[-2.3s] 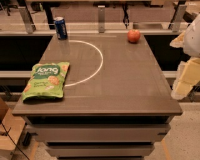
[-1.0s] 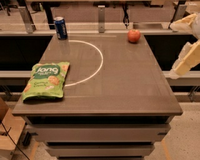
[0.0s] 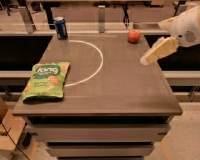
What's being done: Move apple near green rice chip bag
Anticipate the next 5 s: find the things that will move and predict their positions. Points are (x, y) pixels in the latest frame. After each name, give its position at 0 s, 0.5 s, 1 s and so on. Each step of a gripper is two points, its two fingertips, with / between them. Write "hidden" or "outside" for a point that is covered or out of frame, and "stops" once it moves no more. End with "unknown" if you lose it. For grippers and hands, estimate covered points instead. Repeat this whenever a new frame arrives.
robot gripper with yellow fingers: (143, 61)/(160, 25) (136, 53)/(158, 24) (134, 51)/(156, 28) (132, 49)/(155, 28) (127, 42)/(152, 27) (124, 39)/(145, 28) (122, 39)/(140, 30) (122, 40)/(136, 32) (121, 39)/(134, 32) (121, 39)/(133, 31) (124, 38)/(132, 32)

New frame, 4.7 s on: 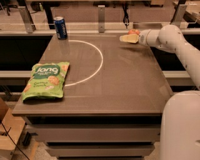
red apple: (134, 36) (132, 36) (129, 34) (126, 32) (123, 30) (118, 30) (115, 32) (106, 37) (94, 46) (82, 55) (76, 62)
robot gripper with yellow fingers: (121, 38)/(132, 31) (125, 37)/(131, 32) (124, 36)/(129, 30) (121, 34)/(127, 28) (119, 32)/(124, 26) (114, 33)/(119, 26) (111, 35)/(117, 28) (103, 42)/(109, 32) (92, 52)/(96, 40) (81, 61)/(85, 48) (75, 68)/(79, 54)

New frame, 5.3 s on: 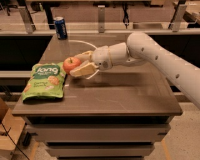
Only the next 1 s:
red apple: (72, 66) (71, 70) (74, 73)
robot gripper with yellow fingers: (72, 73)/(75, 58) (70, 78)/(73, 61) (72, 82)/(74, 61)

